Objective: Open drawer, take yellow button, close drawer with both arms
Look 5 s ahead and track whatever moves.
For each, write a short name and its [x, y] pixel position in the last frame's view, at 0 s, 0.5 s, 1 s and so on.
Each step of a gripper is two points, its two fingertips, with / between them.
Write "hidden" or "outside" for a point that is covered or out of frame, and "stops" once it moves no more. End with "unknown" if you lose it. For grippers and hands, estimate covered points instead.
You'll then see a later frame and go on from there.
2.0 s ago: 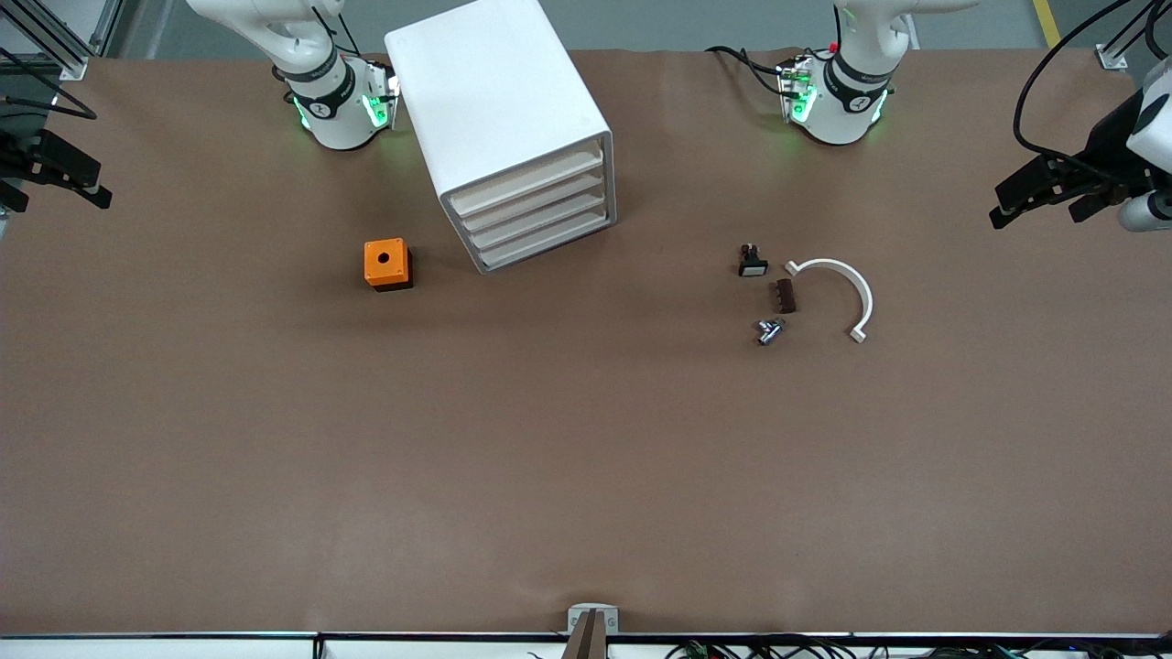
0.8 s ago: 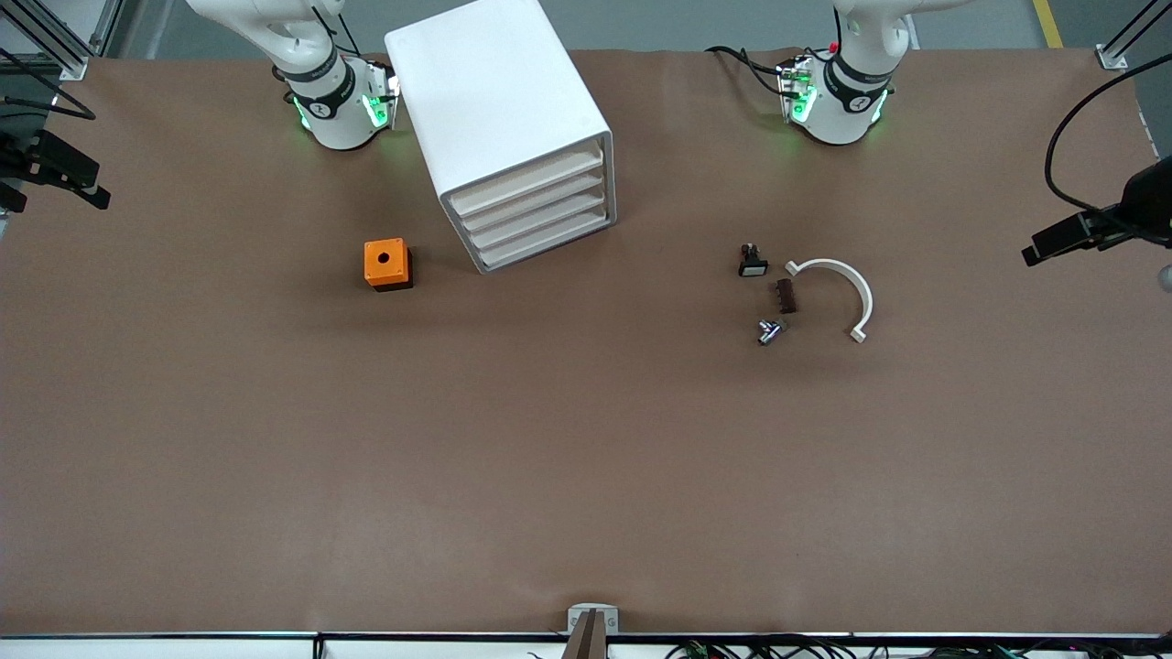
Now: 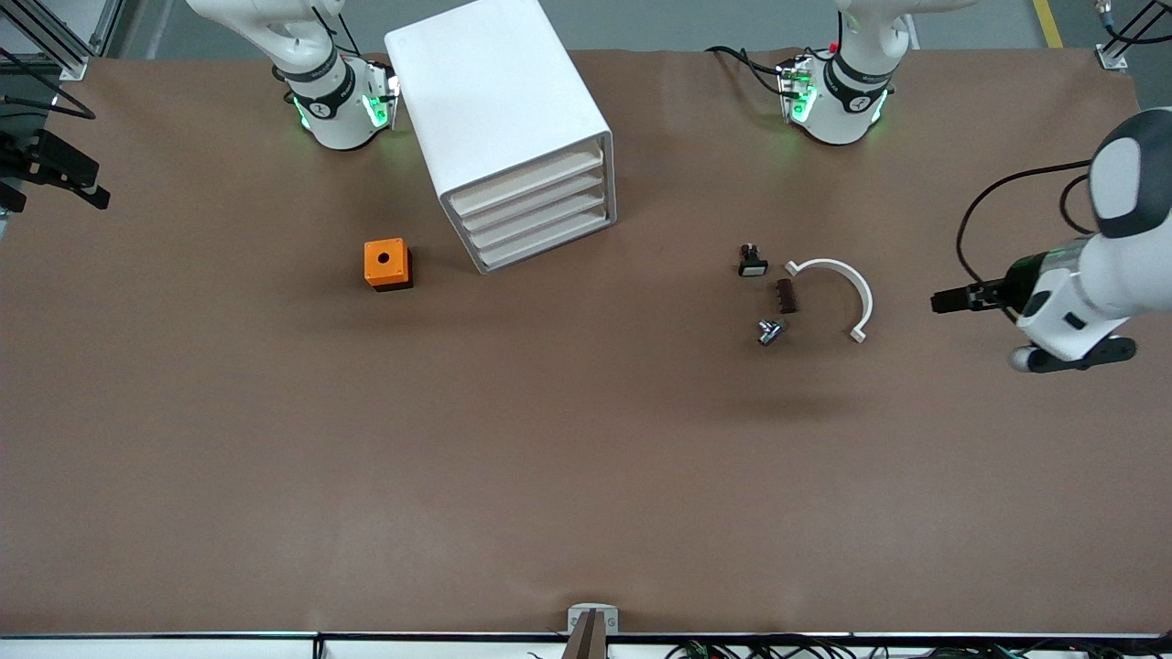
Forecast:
white drawer: [494, 106] [494, 106] [494, 106] [494, 106] [494, 106] [494, 106] [494, 106] [494, 106] [494, 106] [504, 125] [517, 155]
robot's left gripper: [934, 305]/[992, 296] [819, 298]/[872, 278] [740, 280]/[778, 233] [684, 246]/[704, 193] [639, 230]/[649, 186] [602, 197]/[606, 171] [584, 182]/[586, 160] [576, 166]/[576, 149] [570, 155]/[570, 151] [580, 170]/[579, 168] [604, 209]/[604, 206]
robot's right gripper: [27, 205]/[105, 203] [25, 205]/[103, 202] [24, 206]/[103, 203] [24, 204]/[103, 202] [25, 202]/[103, 202] [30, 202]/[106, 203] [31, 201]/[107, 203] [31, 201]/[107, 203] [31, 201]/[107, 203] [32, 201]/[108, 202] [93, 268]/[160, 270]

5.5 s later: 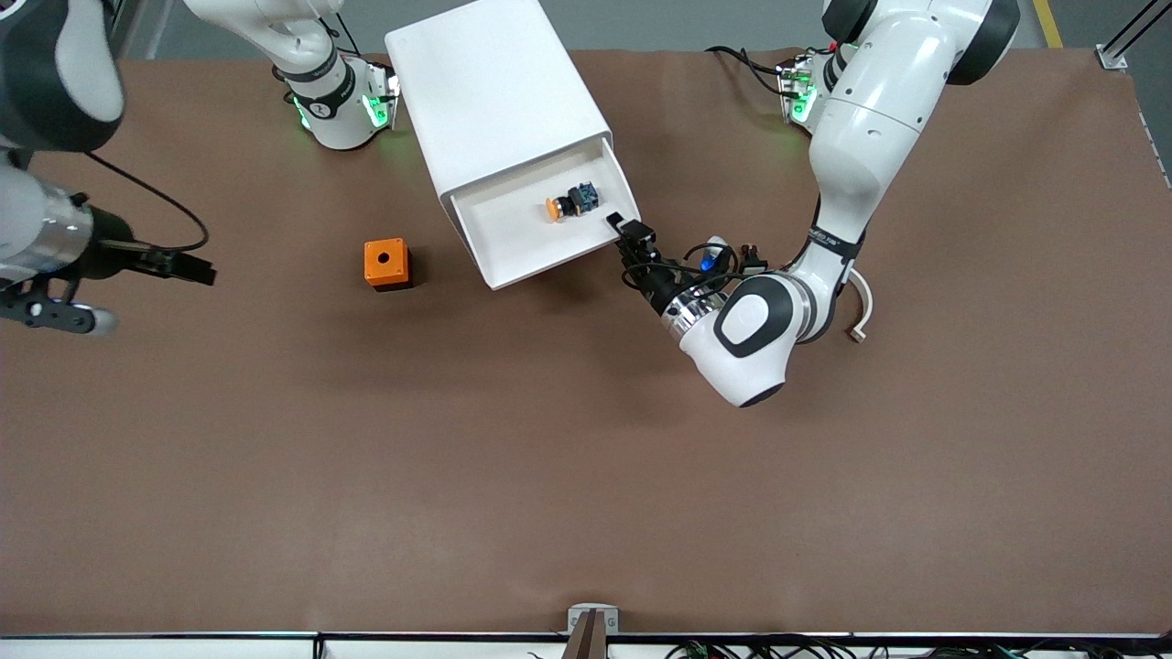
yellow push button with dark body: [573, 201] [573, 201] [573, 201] [573, 201] [573, 201] [573, 201] [573, 201] [573, 201] [566, 214] [434, 285] [297, 359]
robot's left gripper: [611, 227]/[610, 216] [609, 260]/[622, 218] [621, 281]/[657, 239] [633, 326]/[673, 289] [622, 348]/[668, 318] [620, 354]/[668, 327] [615, 349]/[664, 324] [615, 349]/[664, 324] [616, 350]/[665, 324] [610, 338]/[659, 313] [565, 292]/[614, 271]
robot's right gripper: [146, 264]/[209, 277] [310, 216]/[365, 248] [475, 169]/[517, 210] [547, 181]/[577, 225] [562, 181]/[587, 226] [576, 183]/[599, 224] [574, 188]/[597, 224] [573, 196]/[589, 218] [561, 209]/[575, 228] [456, 265]/[478, 282] [292, 341]/[318, 349]

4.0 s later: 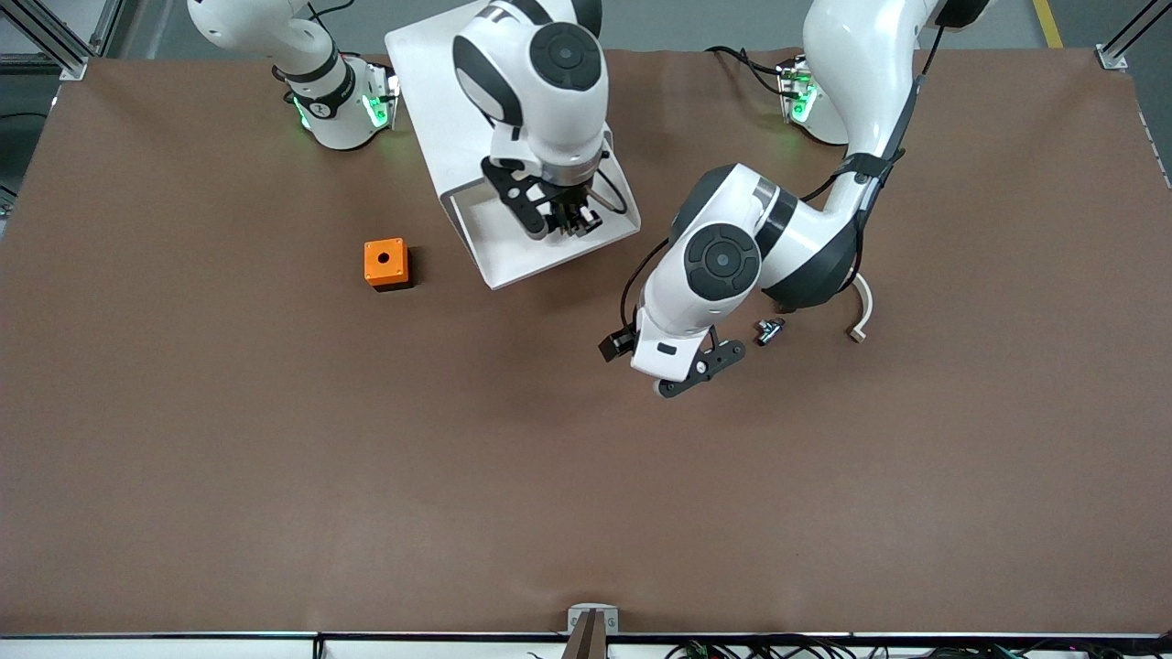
white drawer: [531, 183] [531, 183] [531, 183] [508, 136] [496, 109] stops
yellow push button with dark body: [566, 214] [429, 288] [291, 362] [238, 413] [235, 435] [240, 442] [243, 448] stops
robot's left gripper: [616, 350]/[665, 324] [609, 337]/[658, 312] [563, 290]/[613, 269] [535, 252]/[583, 231] [517, 222]/[561, 196] [514, 213]/[554, 182] [519, 223]/[560, 192] [615, 281]/[663, 249] [794, 287]/[852, 264] [924, 287]/[989, 276] [984, 254]/[1054, 252]
robot's right gripper: [559, 210]/[574, 229] [450, 268]/[472, 285] [288, 344]/[313, 352] [232, 405]/[256, 405] [231, 423]/[254, 422] [236, 434]/[258, 432] [236, 439]/[258, 437] [225, 442]/[266, 439] [199, 425]/[250, 424] [145, 354]/[205, 358] [91, 310]/[160, 310]

